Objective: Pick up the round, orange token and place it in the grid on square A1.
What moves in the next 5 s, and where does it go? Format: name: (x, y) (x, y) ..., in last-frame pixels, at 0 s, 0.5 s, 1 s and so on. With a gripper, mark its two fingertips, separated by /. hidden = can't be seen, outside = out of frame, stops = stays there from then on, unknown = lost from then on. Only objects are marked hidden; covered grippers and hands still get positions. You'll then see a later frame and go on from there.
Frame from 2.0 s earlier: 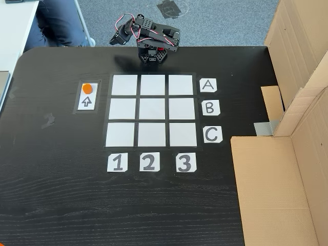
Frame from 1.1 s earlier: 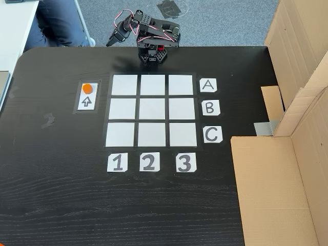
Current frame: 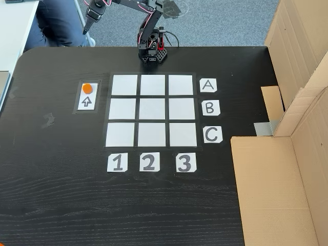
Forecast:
gripper: (88, 26)/(84, 34) (86, 46)/(85, 56) (88, 59)/(89, 70) (87, 70)/(89, 81) (85, 76)/(88, 88) (85, 80)/(88, 92) (87, 84)/(90, 95) (87, 85)/(90, 96) (87, 86)/(90, 95) (86, 86)/(89, 94) (87, 86)/(89, 92)

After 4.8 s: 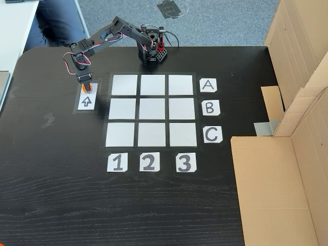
round orange token: (87, 88) (87, 88) (77, 77) (87, 63) (99, 54) (115, 65) (122, 74) (123, 78) (123, 81) stops
gripper: (87, 86)/(89, 92) (87, 86)/(89, 92) (77, 76)/(78, 81) (75, 52)/(75, 57) (100, 52)/(101, 57) (115, 63)/(118, 68) (121, 74)/(125, 79) (121, 79)/(125, 83) (121, 80)/(125, 85) (122, 81)/(126, 85) (123, 81)/(129, 87)

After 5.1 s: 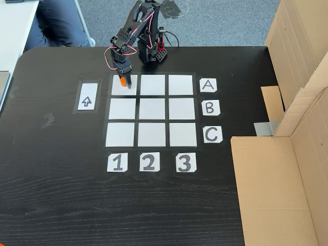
gripper: (122, 81)/(128, 89) (113, 80)/(120, 89) (93, 60)/(99, 69) (89, 34)/(90, 44) (101, 38)/(100, 40) (107, 42)/(107, 42) (110, 43)/(110, 43) stops

